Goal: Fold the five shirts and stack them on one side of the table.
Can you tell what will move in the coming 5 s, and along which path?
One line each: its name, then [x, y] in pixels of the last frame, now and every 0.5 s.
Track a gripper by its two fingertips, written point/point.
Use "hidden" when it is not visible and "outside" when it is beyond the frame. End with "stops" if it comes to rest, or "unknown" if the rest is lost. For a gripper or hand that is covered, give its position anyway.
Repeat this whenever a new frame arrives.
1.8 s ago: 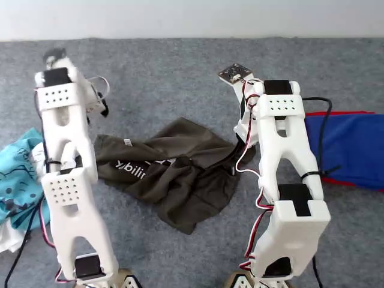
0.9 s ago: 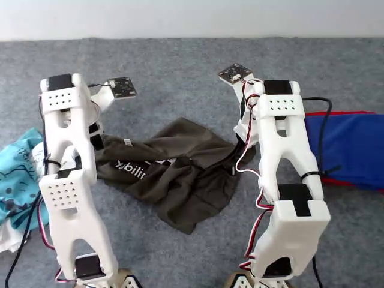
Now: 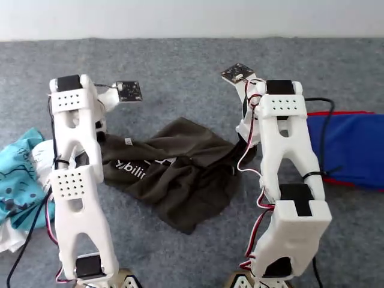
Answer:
dark olive printed T-shirt: [176, 172] [176, 172] [176, 167] [177, 156] [177, 144] [182, 109] [193, 91] [206, 142] [188, 134] [184, 122] [185, 110]
left gripper: [100, 138]/[101, 145] [101, 139]/[102, 145] [101, 131]/[102, 136] [98, 110]/[100, 113] [95, 89]/[98, 90] [57, 43]/[63, 43] [12, 48]/[21, 48] [31, 115]/[41, 117] [69, 58]/[76, 58] [82, 35]/[88, 35] [62, 38]/[71, 38]
right gripper: [248, 148]/[252, 145] [249, 153]/[253, 150] [252, 143]/[256, 140] [255, 112]/[260, 109] [259, 81]/[263, 79] [289, 30]/[296, 29] [336, 0]/[346, 0] [336, 1]/[347, 1] [262, 9]/[271, 8] [251, 12]/[258, 11] [258, 0]/[267, 0]

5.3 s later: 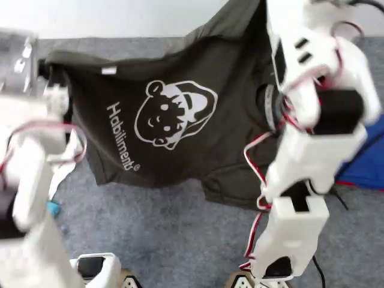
dark olive printed T-shirt: [185, 109] [186, 120] [183, 120] [185, 100] [189, 121] [199, 159] [161, 128] [172, 130] [177, 150] [179, 160] [176, 165]
left gripper: [43, 63]/[53, 64] [33, 88]/[43, 90] [71, 62]/[79, 62] [65, 44]/[74, 44] outside [0, 120]/[0, 124] [22, 65]/[31, 64] [78, 63]/[84, 63] [89, 119]/[95, 119] [85, 162]/[91, 162] [82, 185]/[88, 186]
right gripper: [270, 0]/[279, 0] [280, 0]/[290, 0] [247, 0]/[255, 0] [254, 0]/[263, 0] [316, 0]/[328, 0] [323, 0]/[336, 0] [237, 0]/[246, 0] [227, 11]/[234, 9] [234, 59]/[239, 56] [255, 113]/[260, 110] [258, 165]/[262, 161]

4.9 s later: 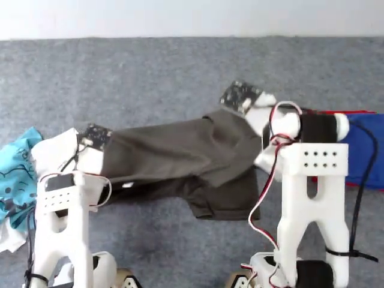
left gripper: [84, 185]/[90, 185] [75, 187]/[81, 188] [77, 203]/[85, 205] [51, 181]/[65, 183] [58, 167]/[72, 168] [74, 155]/[85, 154] [78, 150]/[89, 149] [75, 151]/[85, 149] [73, 152]/[82, 150] [70, 139]/[82, 138] [72, 143]/[85, 144]
right gripper: [259, 158]/[263, 154] [254, 190]/[258, 186] [254, 197]/[260, 190] [253, 180]/[261, 172] [250, 159]/[258, 152] [247, 136]/[253, 131] [246, 126]/[252, 123] [248, 125]/[254, 122] [250, 124]/[256, 121] [253, 114]/[259, 111] [255, 99]/[262, 96]

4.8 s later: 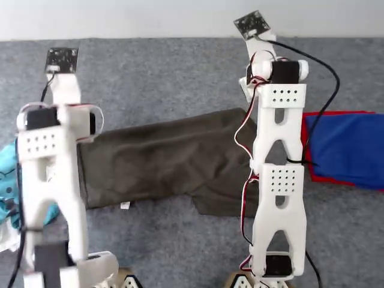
dark olive printed T-shirt: [175, 163] [175, 163] [175, 163] [175, 163] [175, 163] [175, 163] [175, 163] [175, 163] [173, 161] [170, 158] [167, 155]
left gripper: [70, 126]/[83, 126] [76, 169]/[87, 170] stops
right gripper: [256, 104]/[262, 101] [254, 91]/[261, 88] [256, 113]/[263, 109] [255, 156]/[261, 150] [251, 203]/[254, 194] [239, 230]/[238, 213] [235, 223]/[234, 209] [236, 212]/[237, 207] [236, 194]/[237, 190] [230, 169]/[231, 164] [222, 150]/[223, 145]

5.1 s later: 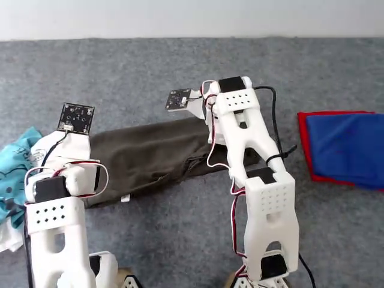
turquoise patterned shirt: [18, 182] [18, 182] [18, 182] [18, 182] [18, 182] [18, 182] [18, 182] [10, 191] stops
white shirt: [40, 182] [40, 182] [40, 182] [40, 182] [40, 182] [40, 182] [40, 182] [21, 180] [24, 182] stops
left gripper: [76, 169]/[87, 170] [76, 169]/[87, 170] [73, 167]/[85, 169] [73, 167]/[85, 169] [73, 166]/[85, 167] [52, 162]/[62, 160] [47, 166]/[56, 163] [13, 168]/[22, 164] [55, 133]/[74, 128] [70, 179]/[92, 173] [87, 164]/[101, 161]
right gripper: [220, 148]/[221, 143] [212, 136]/[217, 122] [214, 133]/[219, 124] [201, 151]/[205, 144] [193, 156]/[197, 149] [206, 143]/[211, 136] [208, 141]/[213, 134] [208, 141]/[213, 134] [208, 141]/[213, 134] [208, 141]/[213, 134] [212, 134]/[217, 128]

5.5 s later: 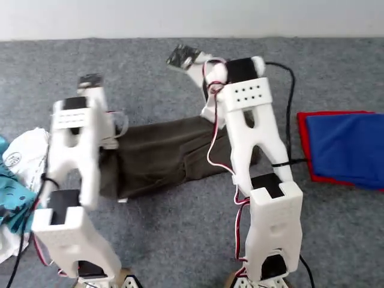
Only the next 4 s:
dark olive printed T-shirt: [177, 153] [198, 144] [216, 138] [220, 141] [220, 142] [220, 142] [220, 143] [222, 144] [224, 146]
left gripper: [104, 150]/[111, 149] [177, 124]/[183, 125] [236, 105]/[245, 106] [219, 101]/[236, 103] [146, 78]/[158, 79] [140, 114]/[150, 114] [137, 142]/[147, 141] [136, 146]/[146, 146] [136, 146]/[146, 146]
right gripper: [215, 127]/[220, 121] [271, 107]/[278, 103] [315, 92]/[323, 89] [297, 95]/[305, 91] [214, 120]/[220, 115] [209, 134]/[215, 129] [222, 141]/[227, 136] [252, 140]/[257, 134] [280, 137]/[285, 131]

